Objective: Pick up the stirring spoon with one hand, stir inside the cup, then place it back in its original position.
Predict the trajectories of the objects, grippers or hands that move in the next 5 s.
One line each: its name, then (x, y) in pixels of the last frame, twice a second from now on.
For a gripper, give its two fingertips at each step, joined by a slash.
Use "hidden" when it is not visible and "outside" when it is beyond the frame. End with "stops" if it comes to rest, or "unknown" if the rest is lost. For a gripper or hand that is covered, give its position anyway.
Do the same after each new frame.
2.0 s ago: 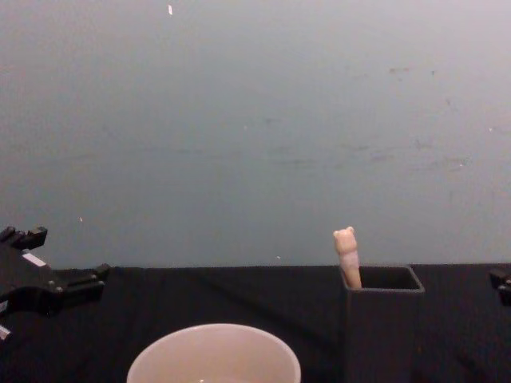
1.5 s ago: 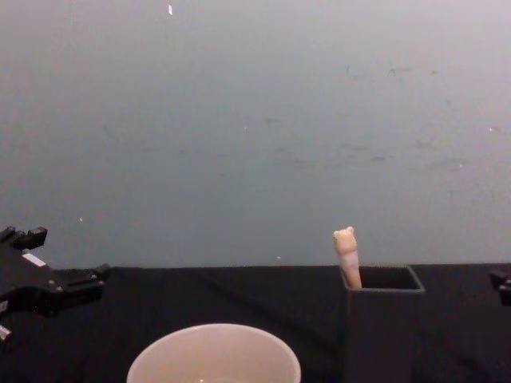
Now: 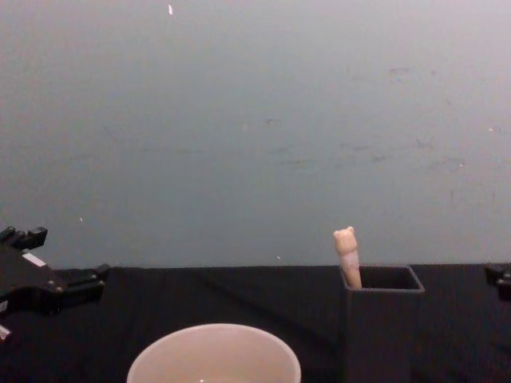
spoon with bear-shaped handle: (359, 313) (359, 313) (359, 313) (359, 313) (359, 313) (359, 313) (359, 313) (360, 312) (360, 304) (356, 290) (353, 223)
robot's right gripper: (495, 271)/outside (473, 250)/outside (419, 258)/(466, 223) (359, 268)/(407, 237) (323, 261)/(374, 237) (317, 264)/(368, 238) (317, 265)/(368, 239) (327, 259)/(358, 243) (339, 254)/(350, 248) (337, 231)/(349, 226) (338, 160)/(350, 157)

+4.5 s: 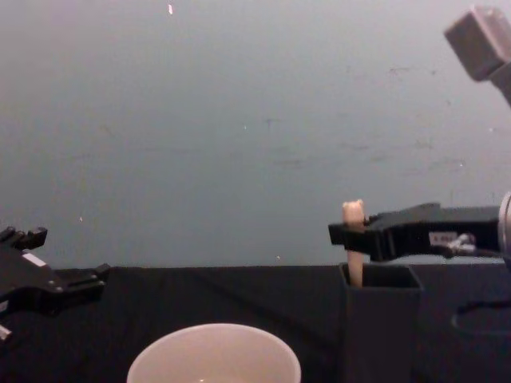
spoon with bear-shaped handle: (356, 290) (353, 223) (347, 162) (284, 152) (229, 221) (207, 272) (200, 298) (208, 310) (225, 314) (224, 327) (206, 327)
robot's right gripper: (337, 231)/(349, 226) (338, 160)/(350, 157) (333, 99)/(345, 96) (268, 89)/(281, 86) (205, 152)/(219, 147) (183, 214)/(197, 206) (173, 243)/(187, 234) (181, 255)/(195, 247) (202, 255)/(215, 246) (206, 267)/(219, 257) (155, 284)/(170, 272)

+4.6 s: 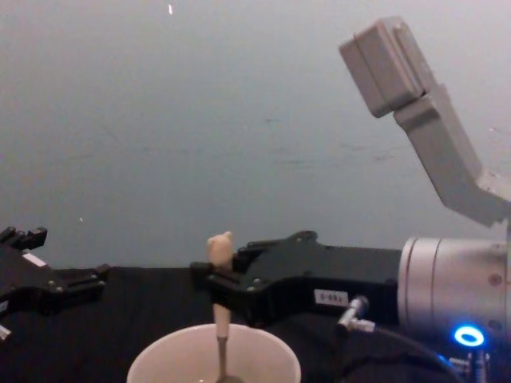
spoon with bear-shaped handle: (223, 330) (201, 326) (191, 321) (221, 319) (218, 333) (208, 333) (205, 318) (219, 317) (236, 326) (222, 339) (195, 332)
robot's right gripper: (198, 271)/(211, 261) (148, 281)/(163, 270) (168, 264)/(182, 254) (200, 263)/(213, 254) (207, 275)/(220, 265) (160, 279)/(174, 268) (175, 265)/(189, 255) (197, 262)/(210, 253) (227, 273)/(240, 263) (208, 283)/(222, 272) (172, 273)/(187, 262)

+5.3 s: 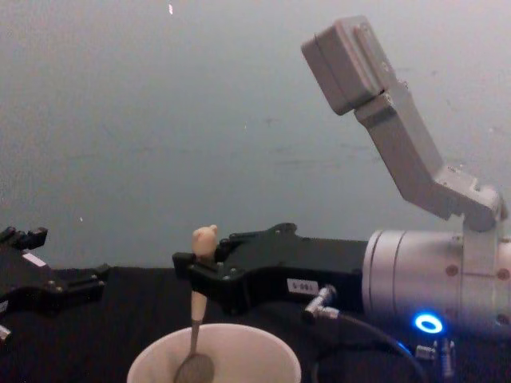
spoon with bear-shaped handle: (197, 314) (210, 310) (224, 263) (267, 181) (319, 142) (355, 157) (383, 179) (382, 224) (381, 274) (376, 305) (364, 308)
robot's right gripper: (182, 261)/(196, 251) (196, 257)/(210, 247) (210, 223)/(223, 215) (256, 99)/(269, 94) (324, 83)/(337, 78) (364, 96)/(376, 91) (376, 118)/(388, 112) (369, 170)/(381, 163) (368, 228)/(380, 221) (367, 253)/(379, 246) (362, 255)/(382, 244)

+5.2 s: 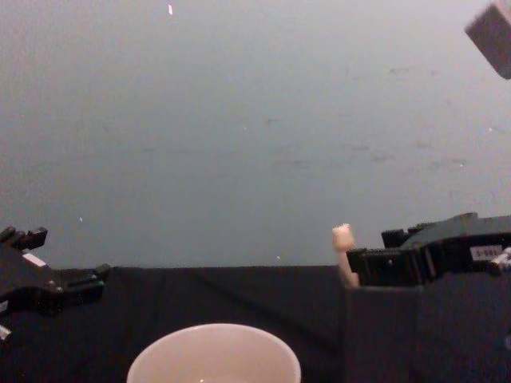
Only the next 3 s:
robot's right gripper: (356, 258)/(386, 241) (345, 264)/(398, 234) (368, 176)/(428, 157) (418, 236)/(482, 214) (418, 266)/(481, 243) stops

